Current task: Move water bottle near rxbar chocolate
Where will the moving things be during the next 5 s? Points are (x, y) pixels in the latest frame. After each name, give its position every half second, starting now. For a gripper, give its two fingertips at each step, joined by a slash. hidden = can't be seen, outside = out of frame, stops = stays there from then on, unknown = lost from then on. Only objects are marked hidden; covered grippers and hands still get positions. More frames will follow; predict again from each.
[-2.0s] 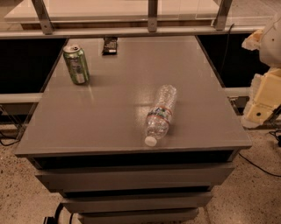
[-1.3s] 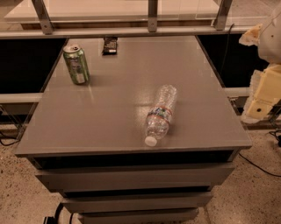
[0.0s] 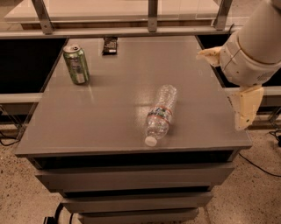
clear plastic water bottle: (161, 114) (161, 114) (161, 114) (161, 114) (161, 114) (161, 114) (161, 114) (162, 114) (163, 114) (161, 100) (155, 77)
robot gripper: (197, 56)/(239, 129) (182, 67)/(233, 132) (168, 77)/(225, 133) (156, 82)/(217, 133) (144, 87)/(209, 134) (141, 93)/(198, 134) (143, 103)/(186, 133) (145, 104)/(184, 132) (152, 107)/(176, 125) (153, 92)/(173, 110) (148, 69)/(164, 89)

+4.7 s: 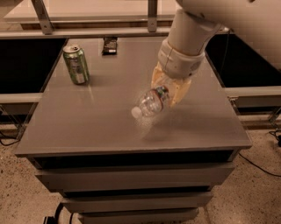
clear plastic water bottle: (160, 95) (153, 68) (150, 45) (148, 40) (149, 36) (148, 31) (145, 26) (141, 23) (140, 26) (139, 30) (137, 29)
robot gripper: (153, 87)/(172, 105) (146, 60)/(160, 81) (146, 37)/(153, 60) (143, 33)/(149, 55) (144, 29)/(148, 50) (144, 25)/(147, 45) (141, 20)/(143, 39) (138, 18)/(139, 35) (137, 21)/(139, 38) (137, 25)/(140, 40) (134, 24)/(136, 40)

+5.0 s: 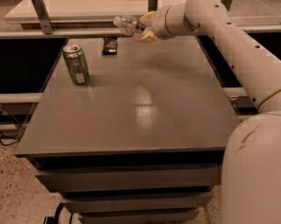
clear plastic water bottle: (137, 29) (133, 27) (130, 23) (128, 22) (126, 22) (125, 23) (123, 25) (123, 26) stops
robot gripper: (134, 24)/(136, 40) (132, 21)/(132, 38) (131, 18)/(127, 34) (130, 17)/(124, 32) (130, 18)/(122, 32) (129, 20)/(120, 33) (127, 22)/(118, 34) (127, 24)/(116, 35) (126, 25)/(115, 36) stops

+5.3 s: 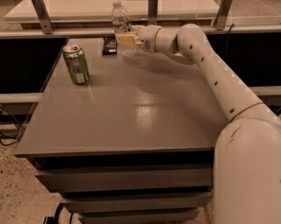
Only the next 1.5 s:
clear plastic water bottle: (123, 29) (121, 34) (112, 42) (104, 48)
robot gripper: (127, 28)/(115, 36) (134, 28)/(112, 43) (140, 28)/(110, 48) (144, 28)/(110, 51)

